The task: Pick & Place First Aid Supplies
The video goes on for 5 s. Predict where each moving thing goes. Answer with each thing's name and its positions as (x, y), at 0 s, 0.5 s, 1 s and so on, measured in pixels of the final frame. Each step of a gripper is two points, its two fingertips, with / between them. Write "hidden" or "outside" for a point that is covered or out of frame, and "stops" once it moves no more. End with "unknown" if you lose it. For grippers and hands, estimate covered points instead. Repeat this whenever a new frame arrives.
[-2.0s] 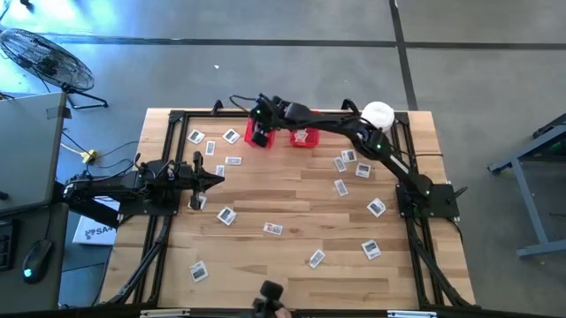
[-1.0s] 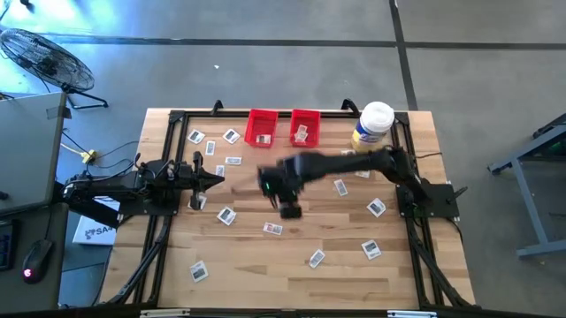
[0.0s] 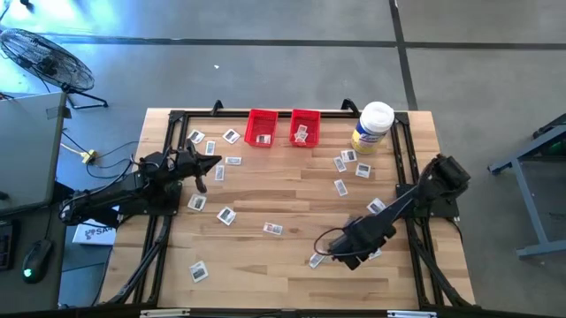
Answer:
white square packet: (371, 249) (371, 249) (372, 248) (372, 247) hidden hidden hidden (264, 141) stops
robot's right gripper: (368, 251)/(375, 246) (371, 243)/(378, 238) (372, 245)/(377, 242) (373, 243)/(373, 242) (353, 233)/(353, 233) (310, 192)/(310, 192) (266, 146)/(266, 146) (266, 130)/(266, 130) (266, 131)/(269, 129) (298, 155)/(301, 151) (339, 175)/(342, 171)

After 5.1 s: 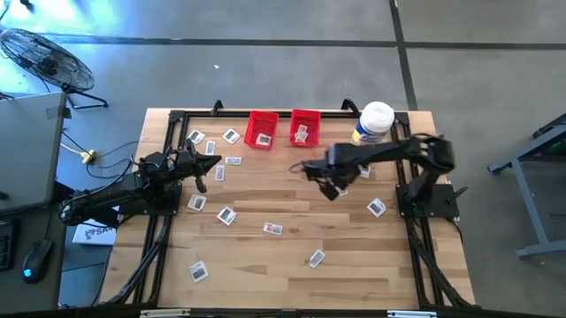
robot's right gripper: (348, 181)/(352, 178) (370, 200)/(374, 199) (372, 213)/(376, 211) (376, 215)/(380, 213) (374, 217)/(378, 215) (375, 217)/(379, 215) (376, 213)/(376, 213) (350, 205)/(350, 205) (364, 206)/(368, 204) stops

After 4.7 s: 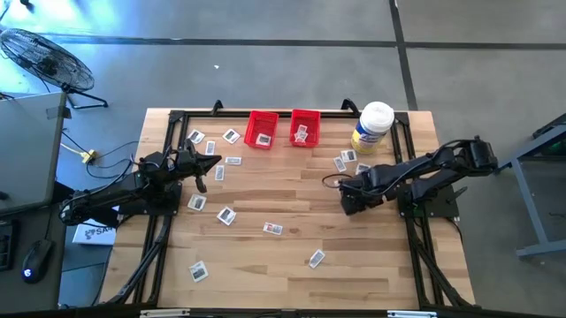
robot's right gripper: (361, 209)/(367, 207) (361, 207)/(364, 207) (362, 207)/(362, 207) (334, 191)/(334, 191) (286, 158)/(286, 158) (264, 133)/(264, 133) (263, 139)/(266, 137) (291, 138)/(294, 134) (329, 159)/(333, 156) (352, 165)/(356, 164) (355, 158)/(359, 158)

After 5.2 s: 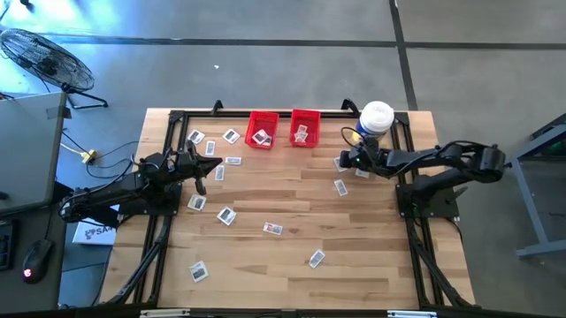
white square packet: hidden hidden hidden hidden hidden (279, 141) (271, 140) (263, 138) (257, 137) stops
narrow white packet: (340, 164) (340, 165) (337, 170) (335, 175) stops
robot's right gripper: (352, 158)/(356, 158) (349, 157)/(353, 158) (349, 161)/(349, 161) (338, 157)/(338, 157) (319, 145)/(319, 145) (284, 140)/(284, 140) (262, 129)/(262, 129) (265, 134)/(268, 132) (275, 143)/(277, 141) (323, 172)/(323, 172) (350, 184)/(350, 184)

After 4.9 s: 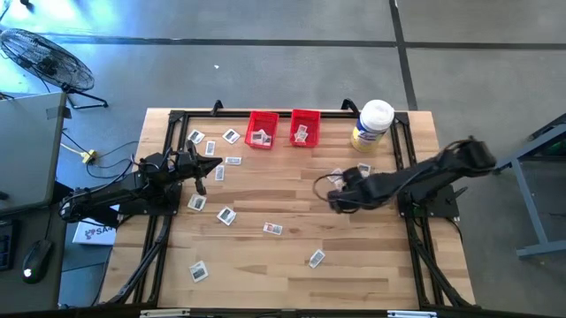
robot's right gripper: (346, 188)/(346, 188) (357, 173)/(357, 173) (352, 190)/(352, 190) (357, 217)/(357, 217) (346, 201)/(349, 199) (345, 199)/(351, 196) (343, 201)/(347, 197) (335, 208)/(339, 203) stops

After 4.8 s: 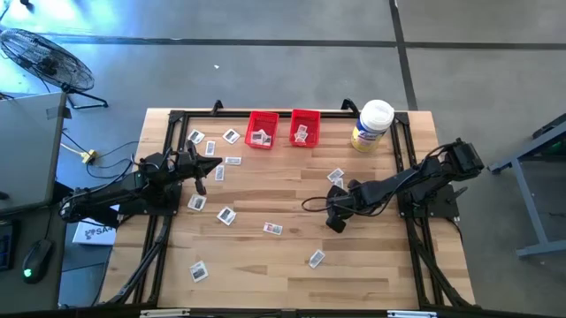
robot's right gripper: (339, 208)/(339, 207) (324, 206)/(324, 205) (285, 176)/(285, 176) (254, 134)/(254, 134) (255, 127)/(255, 127) (258, 134)/(260, 131) (287, 169)/(287, 169) (305, 209)/(305, 209) (329, 198)/(330, 196) (329, 187)/(334, 181) (329, 183)/(334, 178)

